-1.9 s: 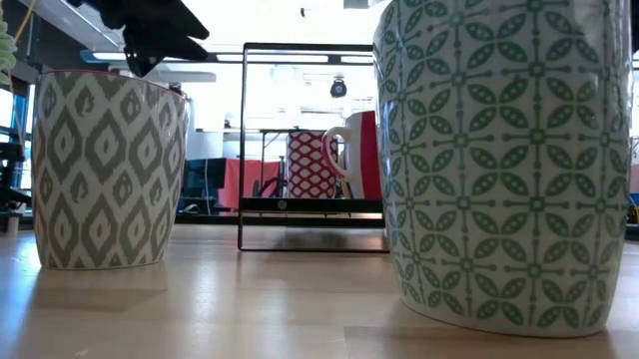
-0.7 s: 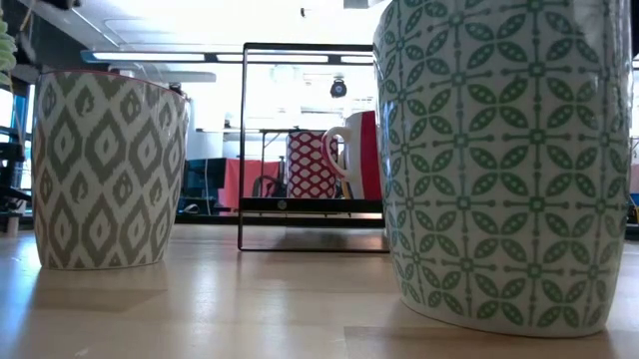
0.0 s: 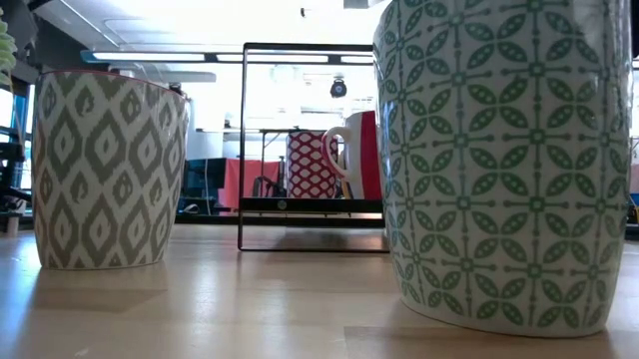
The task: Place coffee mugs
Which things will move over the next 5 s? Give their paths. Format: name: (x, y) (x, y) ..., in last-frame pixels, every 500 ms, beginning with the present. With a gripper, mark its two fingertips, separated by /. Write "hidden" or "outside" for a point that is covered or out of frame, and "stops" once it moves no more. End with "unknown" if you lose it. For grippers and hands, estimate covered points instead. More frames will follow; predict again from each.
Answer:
orange mug: hidden hidden hidden (14, 141) (174, 130) (243, 133) (259, 134) (275, 136) (282, 145) (290, 154) (295, 159)
robot's left gripper: outside outside outside (58, 166)/(58, 166) (179, 147)/(179, 147) (250, 145)/(250, 145) (272, 153)/(272, 153) (279, 148)/(279, 148) (287, 155)/(287, 155) (295, 159)/(295, 159) (296, 164)/(296, 164)

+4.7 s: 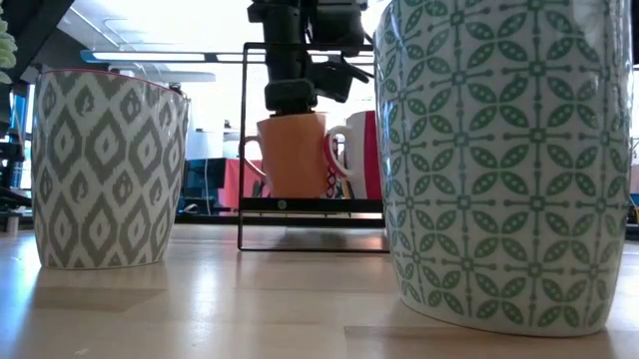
robot's left gripper: (297, 164)/(297, 164) (299, 164)/(299, 164) (306, 162)/(306, 163) (299, 160)/(299, 161) (306, 136)/(307, 137) (259, 105)/(258, 105) (169, 72)/(167, 68) (83, 80)/(76, 70) (130, 98)/(125, 88) (202, 72)/(201, 61) (214, 28)/(211, 13)
robot's right gripper: (536, 52)/(528, 68) (536, 51)/(529, 67) (540, 48)/(532, 65) (544, 46)/(535, 64) (544, 46)/(535, 64) (547, 45)/(537, 63) (542, 47)/(532, 63) (530, 52)/(524, 67) (529, 53)/(523, 67) (527, 49)/(521, 65) outside/(523, 0)

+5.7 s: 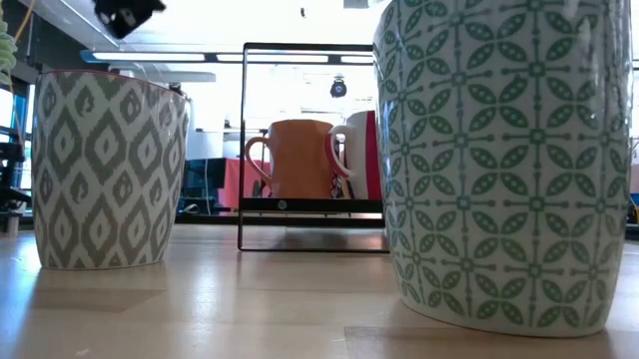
orange mug: (299, 163) (299, 163) (299, 163) (299, 163) (299, 163) (299, 163) (299, 163) (299, 163) (299, 163) (304, 163) (313, 164)
gray diamond-patterned mug: (109, 168) (109, 168) (109, 168) (108, 168) (105, 168) (103, 169) (117, 169) (162, 145) (214, 116) (252, 110) (281, 119)
robot's left gripper: (166, 8)/outside (155, 57)/(146, 38) (146, 85)/(135, 72) (138, 128)/(128, 119) (133, 163)/(122, 157) (142, 182)/(133, 180) (153, 183)/(153, 183) (191, 129)/(191, 129) (230, 109)/(231, 109) (257, 124)/(257, 124) (265, 131)/(266, 131)
robot's right gripper: outside outside outside/(500, 18) (513, 9)/(504, 30) (517, 19)/(508, 39) (521, 21)/(512, 41) (525, 32)/(516, 52) (526, 41)/(518, 60) (524, 47)/(516, 65) (532, 47)/(522, 66) (551, 43)/(538, 64)

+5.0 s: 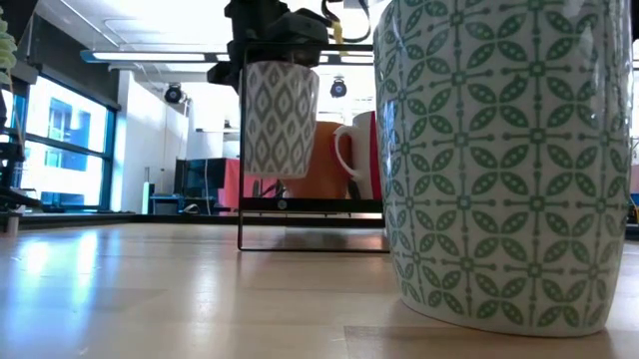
gray diamond-patterned mug: (281, 119) (285, 114) (293, 126) (296, 128) (296, 128) (297, 128) (298, 128) (301, 129) (297, 130) (298, 135) (300, 140)
robot's left gripper: (265, 131)/(266, 131) (267, 128)/(267, 128) (275, 137)/(276, 137) (278, 142)/(278, 142) (280, 143)/(280, 143) (279, 143)/(280, 143) (281, 143)/(281, 143) (279, 150)/(280, 150) (272, 152)/(273, 152) (272, 153)/(277, 152) (271, 153)/(280, 151)
robot's right gripper: (551, 43)/(538, 64) (552, 33)/(538, 54) (557, 18)/(542, 41) (557, 17)/(542, 40) (562, 15)/(546, 38) (566, 13)/(549, 37) (571, 10)/(553, 35) (572, 9)/(554, 35) (577, 6)/(558, 32) stops

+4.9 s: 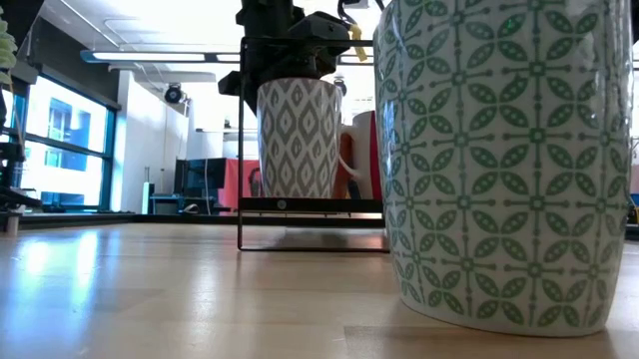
robot's left gripper: (271, 153)/(279, 152) (267, 154)/(281, 151) (277, 137)/(290, 133) (276, 117)/(290, 109) (263, 53)/(275, 42) (183, 15)/(188, 6) (135, 43)/(137, 39) (146, 57)/(148, 56) (147, 62)/(149, 62) stops
robot's right gripper: (579, 5)/(560, 32) (579, 5)/(560, 32) (579, 5)/(560, 32) (579, 5)/(560, 32) (577, 7)/(557, 33) (534, 28)/(521, 47) outside outside outside (454, 24)/(449, 46) (468, 66)/(464, 87)

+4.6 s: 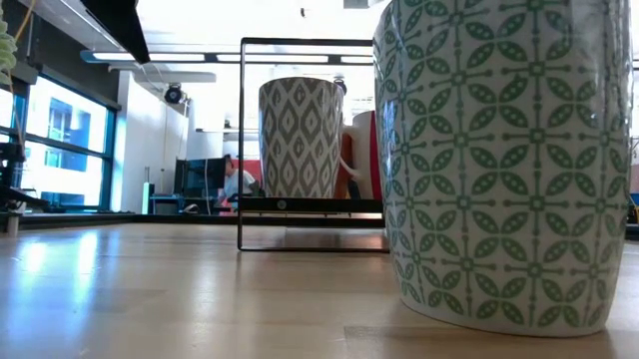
green leaf-patterned mug: (504, 155) (504, 155) (504, 155) (504, 155) (504, 155) (498, 155) (486, 154) (419, 138) (343, 51) (332, 5) (353, 13)
robot's right gripper: (458, 31)/(455, 54) (458, 69)/(455, 89) (420, 45)/(401, 68) (407, 61)/(386, 79) (405, 88)/(381, 105) (409, 145)/(383, 155) (383, 163)/(362, 172) (351, 182)/(350, 183) (294, 47)/(294, 47) outside outside

